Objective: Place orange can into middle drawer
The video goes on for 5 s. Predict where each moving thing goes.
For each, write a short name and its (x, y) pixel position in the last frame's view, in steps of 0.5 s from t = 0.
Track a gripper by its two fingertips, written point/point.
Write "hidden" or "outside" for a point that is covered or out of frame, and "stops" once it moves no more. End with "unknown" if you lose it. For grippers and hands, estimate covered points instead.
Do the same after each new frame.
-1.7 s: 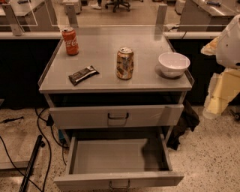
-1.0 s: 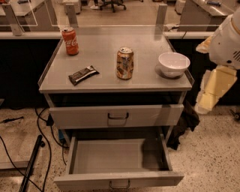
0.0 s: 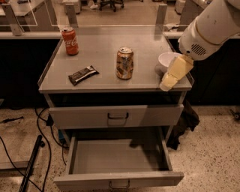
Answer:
orange can: (125, 63) (125, 63) (125, 63) (125, 63) (125, 63) (125, 63) (125, 63) (124, 64) (122, 64) (132, 68) (141, 72)
robot gripper: (163, 88)/(178, 41) (162, 91)/(179, 45) (155, 88)/(173, 47) (146, 82)/(165, 46) (136, 76)/(156, 46) (125, 76)/(143, 46) (117, 75)/(134, 47) (112, 73)/(126, 49) (111, 69)/(119, 56) (121, 72)/(128, 58) (131, 76)/(138, 60)

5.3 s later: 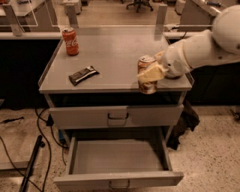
orange can: (147, 75) (152, 98) (153, 103) (153, 113) (146, 126) (141, 134) (143, 137) (143, 143) (140, 148) (136, 150) (132, 152)
robot gripper: (138, 78)/(144, 62) (140, 101)/(147, 83) (142, 107)/(148, 89) (142, 117)/(148, 99) (136, 130)/(142, 114) (133, 139)/(138, 123) (134, 141)/(140, 126) (135, 148)/(139, 132) (132, 153)/(136, 139) (128, 156)/(132, 142) (125, 157)/(129, 143)

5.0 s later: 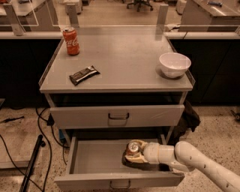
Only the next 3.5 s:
orange can: (132, 152) (130, 152) (129, 152) (128, 152) (126, 152) stops
robot gripper: (125, 157)/(129, 143) (123, 157)/(127, 143) (122, 157)/(126, 143) (121, 158)/(125, 144) (120, 159)/(124, 145) stops

